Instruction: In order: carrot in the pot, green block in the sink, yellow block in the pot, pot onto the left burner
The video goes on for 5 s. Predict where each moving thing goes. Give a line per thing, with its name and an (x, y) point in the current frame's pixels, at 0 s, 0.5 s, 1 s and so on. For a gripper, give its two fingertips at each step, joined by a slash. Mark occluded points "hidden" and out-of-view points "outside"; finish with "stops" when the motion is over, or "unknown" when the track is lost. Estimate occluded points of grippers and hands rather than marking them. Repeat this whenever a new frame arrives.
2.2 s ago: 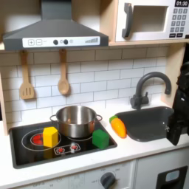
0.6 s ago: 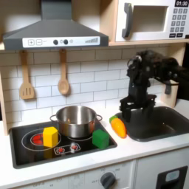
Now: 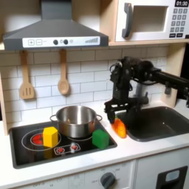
orange toy carrot: (118, 127) (118, 127) (118, 127) (119, 127) (120, 127) (122, 127) (123, 114) (112, 111) (101, 108) (89, 105) (83, 108)
gripper: (112, 121)/(126, 118) (111, 115)/(125, 113) (110, 117)/(124, 115) (111, 119)/(125, 117) (111, 127)/(125, 126) (115, 128)/(125, 127) (115, 113)/(125, 112) (109, 105)/(119, 104) (94, 104)/(105, 102) (80, 106)/(91, 104) (73, 107)/(83, 104)

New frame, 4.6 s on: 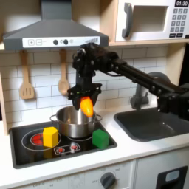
orange toy carrot: (86, 105) (82, 109) (76, 116) (75, 120) stops
gripper: (78, 106)/(88, 104) (72, 109)/(83, 106) (70, 113)/(84, 109) (75, 110)/(89, 106) (87, 110)/(101, 106) (101, 120)/(115, 116) (107, 133)/(121, 128) (105, 138)/(119, 132) (100, 139)/(113, 133) (95, 140)/(108, 134) (96, 147)/(110, 142)

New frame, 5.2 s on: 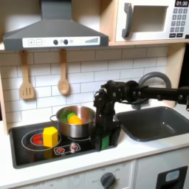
green block: (103, 141) (104, 140) (106, 138) (117, 120) (128, 114) (140, 109) (145, 118) (146, 125) (145, 128) (143, 130) (142, 134)
gripper: (98, 147)/(111, 142) (99, 146)/(108, 143) (102, 143)/(109, 141) (113, 122)/(120, 121) (125, 111)/(132, 110) (135, 111)/(142, 110) (140, 123)/(147, 122) (140, 130)/(147, 130) (139, 131)/(146, 131) (137, 129)/(147, 130) (135, 128)/(149, 129)

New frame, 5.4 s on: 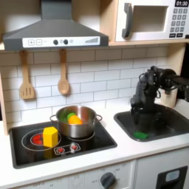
gripper: (137, 120)/(151, 120) (130, 113)/(144, 111) (120, 115)/(134, 111) (107, 117)/(121, 112) (97, 127)/(109, 120) (93, 132)/(105, 123) (93, 132)/(105, 123) (77, 130)/(89, 121) (62, 132)/(74, 122) (56, 138)/(68, 128) (53, 140)/(64, 131)

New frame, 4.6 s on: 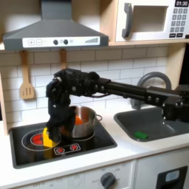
yellow block: (50, 137) (50, 137) (50, 138) (48, 137) (47, 137) stops
gripper: (55, 138)/(67, 129) (52, 141)/(64, 131) (48, 146)/(60, 136) (46, 148)/(58, 138) (45, 148)/(56, 139) (44, 141)/(56, 132) (43, 139)/(55, 130) (42, 138)/(54, 129) (41, 138)/(53, 129) (38, 141)/(50, 131) (37, 141)/(49, 132)

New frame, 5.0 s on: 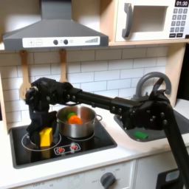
orange toy carrot: (75, 120) (75, 120) (75, 120) (76, 120) (76, 120) (76, 120) (76, 120) (76, 120) (76, 120) (78, 120) (82, 120)
yellow block: (46, 136) (46, 137) (46, 136) (48, 135) (54, 122) (61, 105) (70, 94) (80, 94) (80, 107) (76, 121) (74, 121)
gripper: (37, 141)/(49, 132) (39, 144)/(51, 134) (42, 143)/(51, 135) (43, 141)/(52, 134) (49, 131)/(58, 123) (54, 114)/(63, 107) (66, 97)/(75, 91) (75, 99)/(84, 94) (74, 111)/(83, 106) (75, 110)/(87, 103) (78, 109)/(90, 102)

